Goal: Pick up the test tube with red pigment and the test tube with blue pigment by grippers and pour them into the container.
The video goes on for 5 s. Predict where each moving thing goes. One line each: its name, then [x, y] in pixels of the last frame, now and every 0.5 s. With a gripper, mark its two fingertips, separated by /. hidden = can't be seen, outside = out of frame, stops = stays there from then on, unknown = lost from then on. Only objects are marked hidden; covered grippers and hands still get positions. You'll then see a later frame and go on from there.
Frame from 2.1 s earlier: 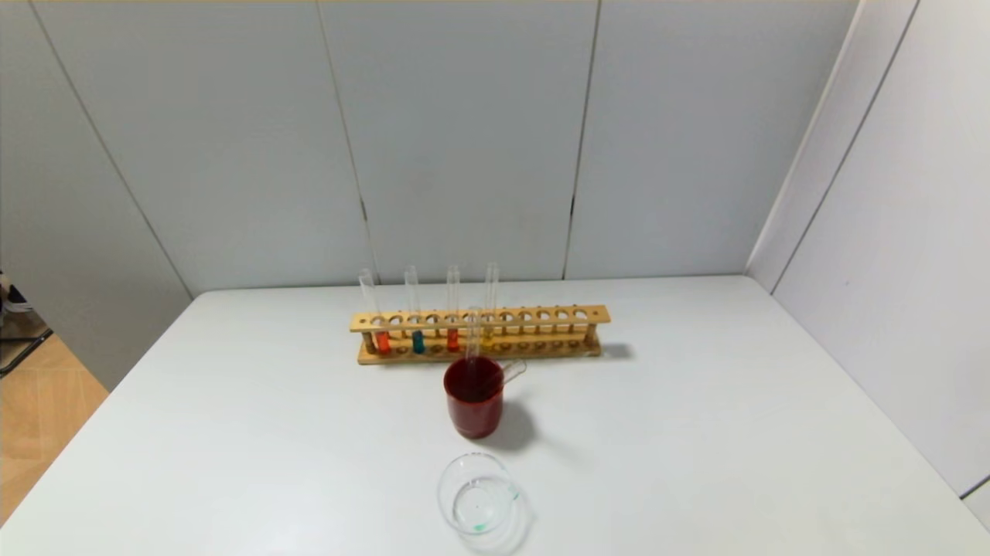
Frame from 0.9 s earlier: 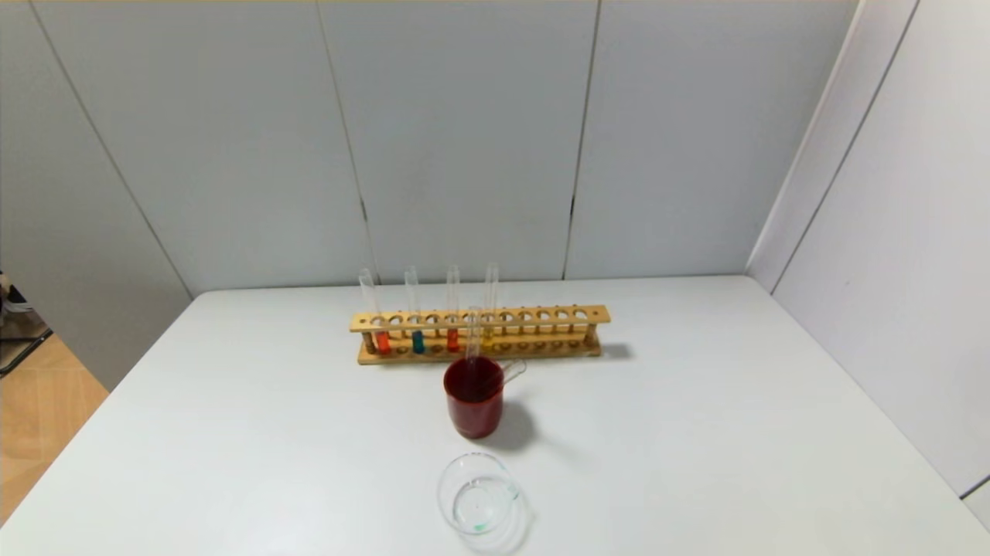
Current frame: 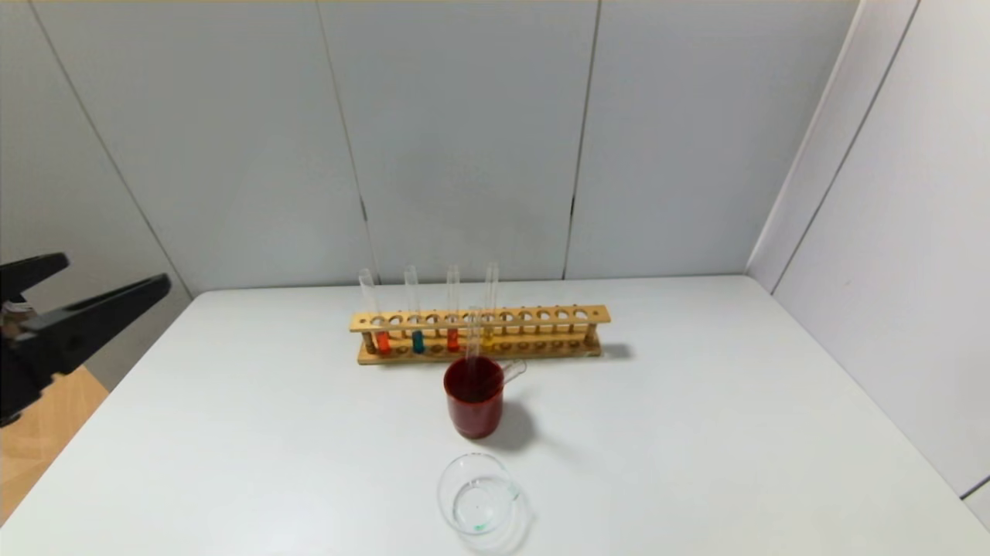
test tube with red pigment: [374, 312] [374, 312] [374, 312] [374, 312] [374, 312] [374, 312] [374, 312] [374, 312] [374, 311] [374, 311] [361, 270]
robot's left gripper: [79, 278]/[171, 300] [239, 267]/[312, 285] [287, 287]/[354, 301] [321, 307]/[384, 321] [343, 316]/[402, 331] [352, 307]/[409, 320] [361, 302]/[416, 314] [364, 300]/[418, 312] [385, 301]/[406, 306] [394, 301]/[402, 303] [382, 262]/[391, 264]

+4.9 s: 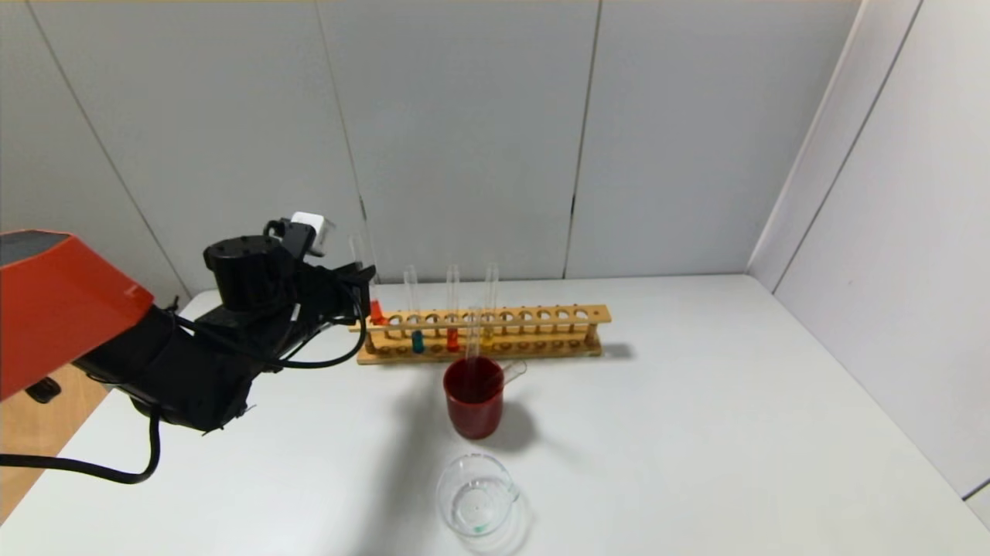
test tube with red pigment: [367, 281] [322, 197] [236, 274] [210, 415] [255, 465] [304, 458] hidden hidden hidden hidden [394, 442]
robot's left gripper: [385, 271]/[394, 273] [337, 182]/[348, 184] [246, 241]/[259, 244] [212, 421]/[224, 430] [283, 461]/[291, 475] [346, 448]/[353, 463] [379, 451]/[384, 466] [416, 446]/[418, 462] [419, 448]/[419, 464] [439, 451]/[438, 465] [440, 448]/[438, 462]

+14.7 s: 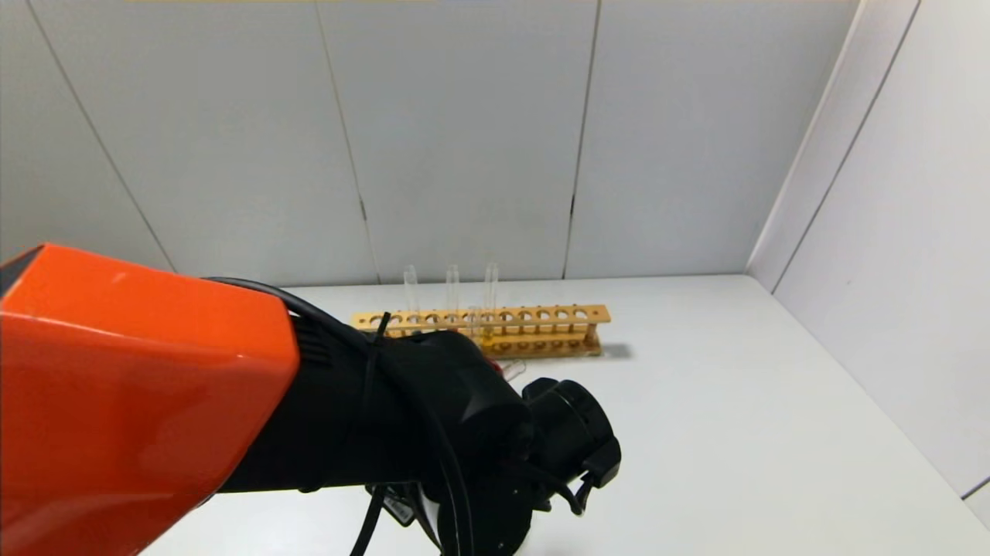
test tube with red pigment: hidden hidden hidden hidden hidden hidden hidden [433, 316] [454, 308] hidden hidden
robot's left gripper: [448, 436]/[438, 448] [440, 427]/[429, 437] [433, 421]/[422, 432] [451, 421]/[440, 432] [421, 421]/[413, 436] [429, 464]/[433, 482] [471, 387]/[483, 397] [450, 283]/[463, 284] [480, 295]/[492, 296] [488, 319]/[499, 319] [471, 338]/[483, 338]

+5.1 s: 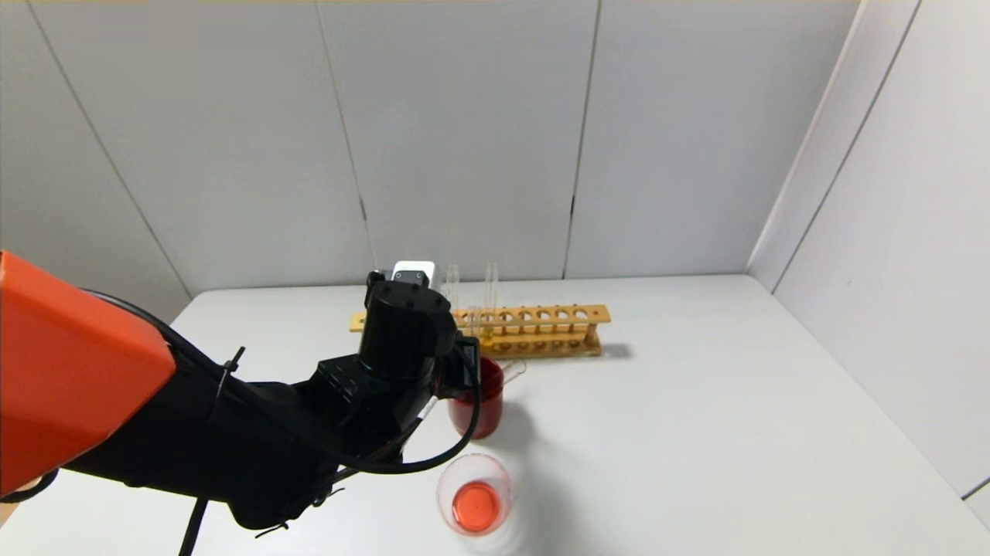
robot's left gripper: [471, 340]/[482, 340] [475, 345]/[487, 346] [459, 346]/[512, 351] [432, 310]/[513, 322] [349, 350]/[438, 349] [330, 375]/[416, 365] [359, 327]/[434, 329] [389, 305]/[455, 310] [393, 309]/[456, 313] [401, 306]/[462, 310] [406, 306]/[467, 310]

